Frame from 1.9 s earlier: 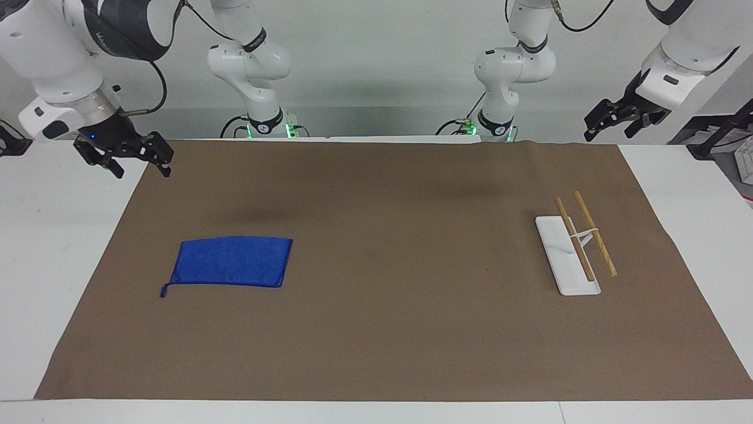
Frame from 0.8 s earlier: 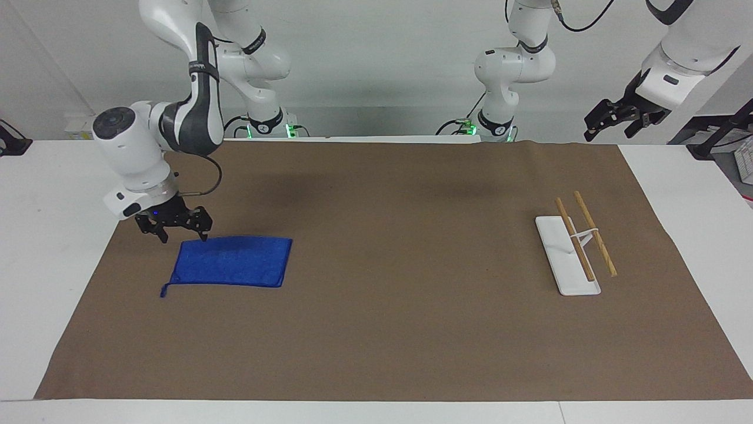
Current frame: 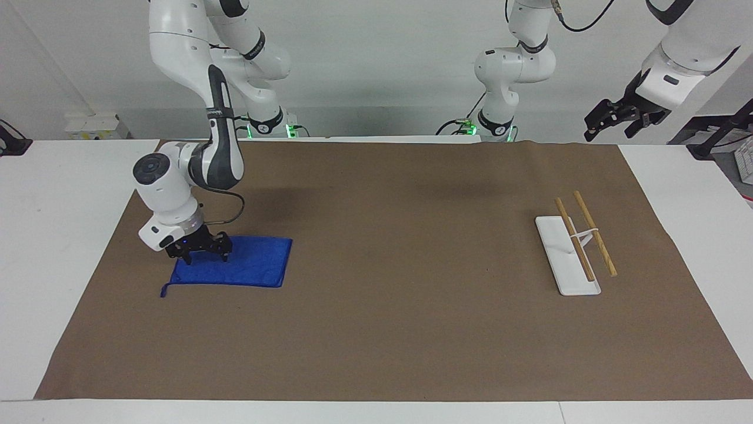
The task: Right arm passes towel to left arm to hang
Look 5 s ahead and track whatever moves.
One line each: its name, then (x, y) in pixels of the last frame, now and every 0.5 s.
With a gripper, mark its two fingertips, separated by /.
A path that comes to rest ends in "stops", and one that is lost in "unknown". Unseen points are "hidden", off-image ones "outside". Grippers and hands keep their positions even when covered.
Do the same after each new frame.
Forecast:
blue towel: (232, 261) (232, 261) (241, 261) (268, 251) (346, 221) (421, 199) (461, 189) stops
robot's left gripper: (590, 138)/(627, 134) (590, 138)/(627, 134) (590, 138)/(627, 134) (589, 138)/(627, 134) (586, 144)/(619, 134) (561, 179)/(564, 156) (531, 199)/(516, 170) (511, 204)/(492, 176) (498, 206)/(482, 183) (489, 204)/(486, 200) (487, 202)/(487, 202)
robot's right gripper: (194, 266)/(227, 263) (197, 266)/(228, 263) (215, 267)/(221, 267) (234, 250)/(236, 250) (331, 210)/(332, 210) (423, 186)/(424, 187) (456, 178)/(457, 179) stops

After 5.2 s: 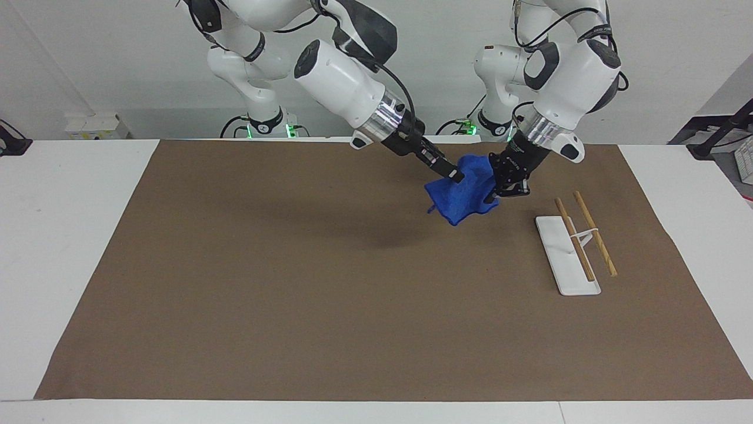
blue towel: (465, 190) (490, 221) (499, 222) (548, 230) (557, 226) (578, 229) (596, 231) (599, 233) (600, 235) (600, 236) (594, 239)
robot's left gripper: (487, 202)/(487, 202) (498, 207)/(498, 206) (537, 214)/(537, 214) (564, 215)/(564, 215) (579, 215)/(579, 215) (605, 218)/(605, 217) (634, 221)/(634, 221) (642, 227)/(642, 227) (648, 226)/(649, 226) (652, 225)/(653, 225) (634, 223)/(638, 223)
robot's right gripper: (456, 173)/(462, 180) (413, 186)/(441, 192) (282, 210)/(319, 208) (167, 186)/(208, 184) (143, 186)/(187, 185) (137, 169)/(181, 168) stops

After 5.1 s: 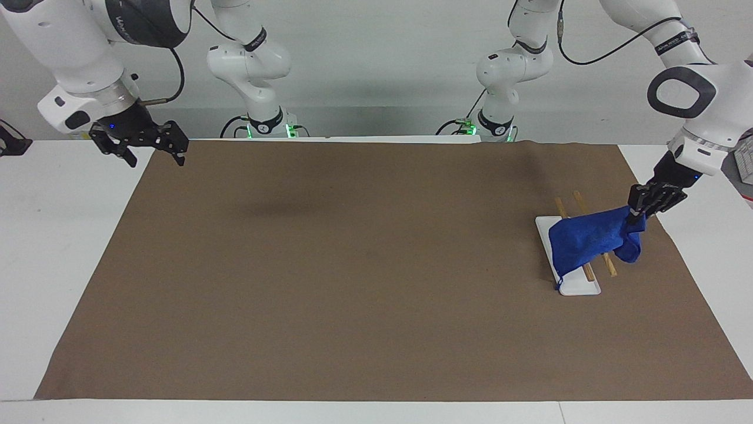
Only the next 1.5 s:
robot's left gripper: (632, 222)/(640, 222) (630, 210)/(659, 207) (606, 177)/(641, 175) (586, 156)/(624, 155)

